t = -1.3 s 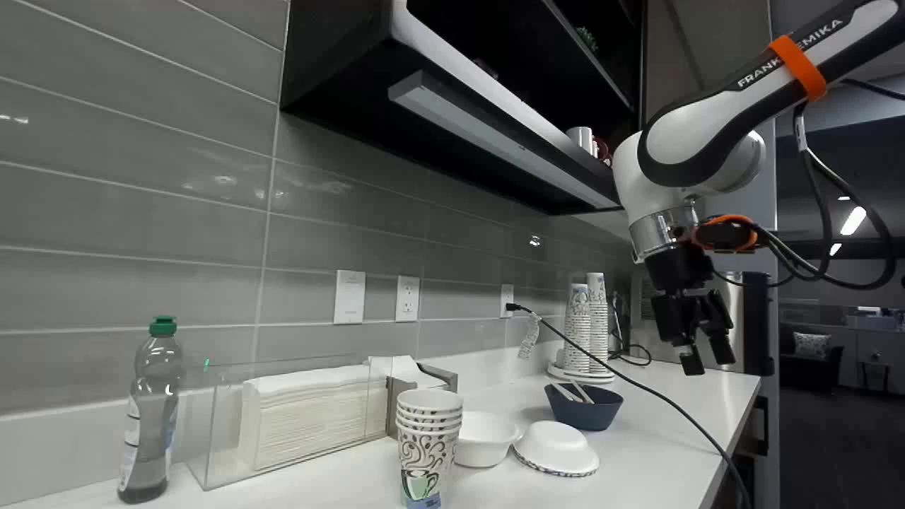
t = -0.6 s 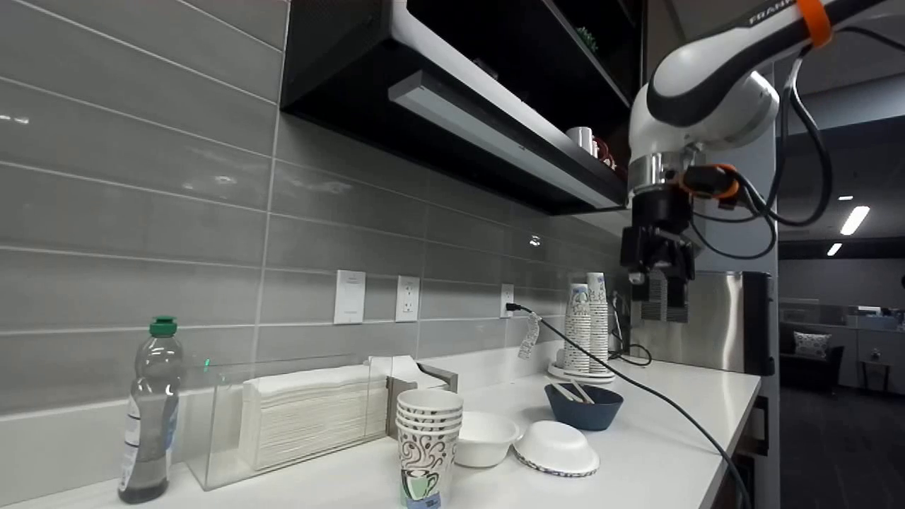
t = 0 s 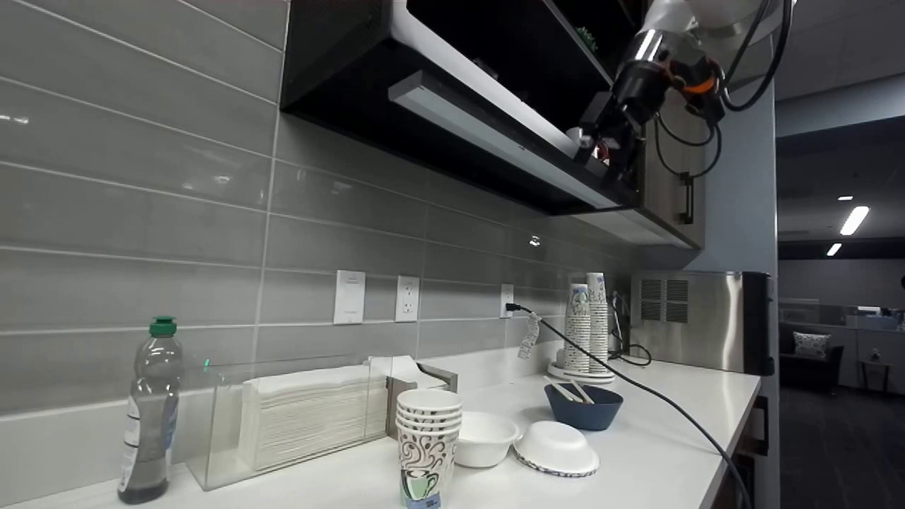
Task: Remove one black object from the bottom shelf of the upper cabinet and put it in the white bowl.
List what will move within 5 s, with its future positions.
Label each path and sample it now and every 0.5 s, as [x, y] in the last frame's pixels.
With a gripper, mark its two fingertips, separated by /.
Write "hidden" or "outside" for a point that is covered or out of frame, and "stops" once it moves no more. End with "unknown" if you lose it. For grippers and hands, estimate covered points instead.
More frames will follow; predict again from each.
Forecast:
black rounded object: [482, 75] [482, 75] [482, 75] [482, 75] [482, 75] [482, 75] [482, 75] [523, 66] [563, 57] [601, 53] [594, 130]
gripper: [605, 190]/[580, 166] [582, 138]/[560, 110] [582, 131]/[560, 103] [581, 70]/[561, 36] [519, 74]/[495, 42] [499, 72]/[475, 41] [488, 78]/[469, 58] [483, 79]/[475, 73] [508, 42]/[504, 37] [597, 62]/[594, 56] [577, 187]/[574, 185]

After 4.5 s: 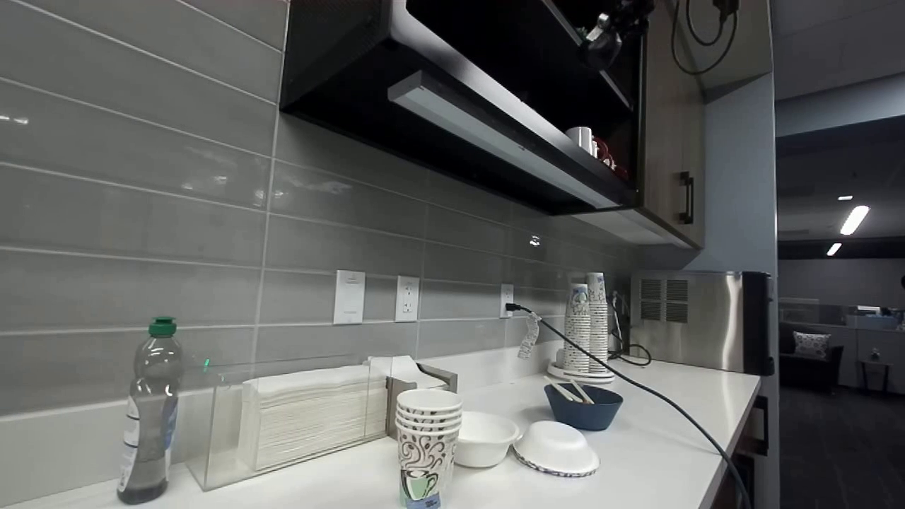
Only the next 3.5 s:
black rounded object: [601, 48] [595, 125] [588, 202] [562, 276] [523, 348] [500, 390] [486, 414] [473, 438]
gripper: [594, 54]/[592, 49] [579, 180]/[575, 177] [581, 231]/[577, 230] [572, 278]/[568, 276] [523, 357]/[519, 357] [486, 381]/[479, 382] [496, 367]/[474, 367] [575, 338]/[563, 329]

